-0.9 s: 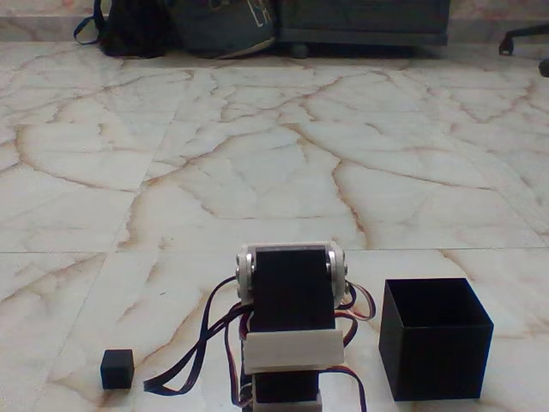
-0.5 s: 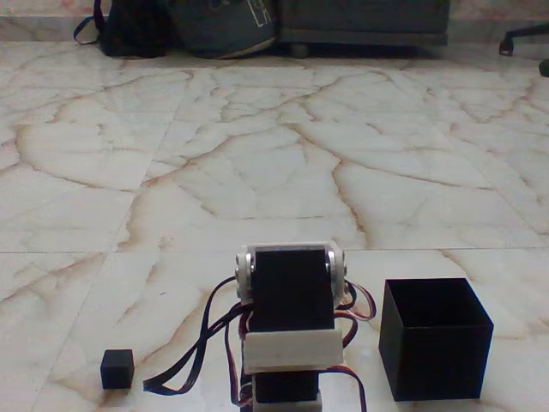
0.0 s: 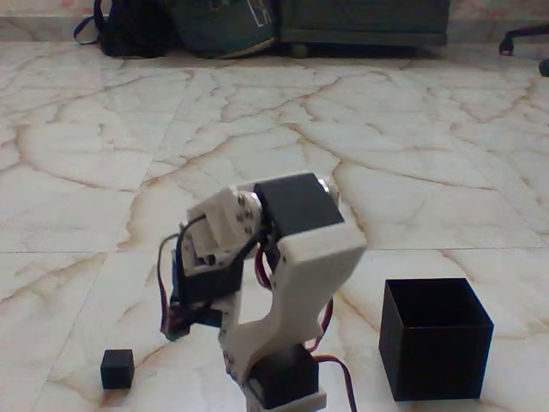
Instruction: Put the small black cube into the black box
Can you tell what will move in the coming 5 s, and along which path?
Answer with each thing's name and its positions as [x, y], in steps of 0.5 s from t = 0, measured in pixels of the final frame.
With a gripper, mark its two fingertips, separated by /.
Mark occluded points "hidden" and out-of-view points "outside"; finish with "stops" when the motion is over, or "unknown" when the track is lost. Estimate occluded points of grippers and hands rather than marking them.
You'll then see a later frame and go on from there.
small black cube: [118, 369] [118, 369] [119, 369] [145, 362] [257, 315] [369, 269] [419, 271] hidden hidden hidden hidden
gripper: [202, 376]/[205, 367] [121, 373]/[125, 363] [122, 403]/[126, 393] [123, 400]/[124, 396] [221, 306]/[222, 303] [370, 265]/[371, 261] [474, 291]/[475, 287] [432, 294]/[434, 287] [272, 341]/[273, 335] outside outside

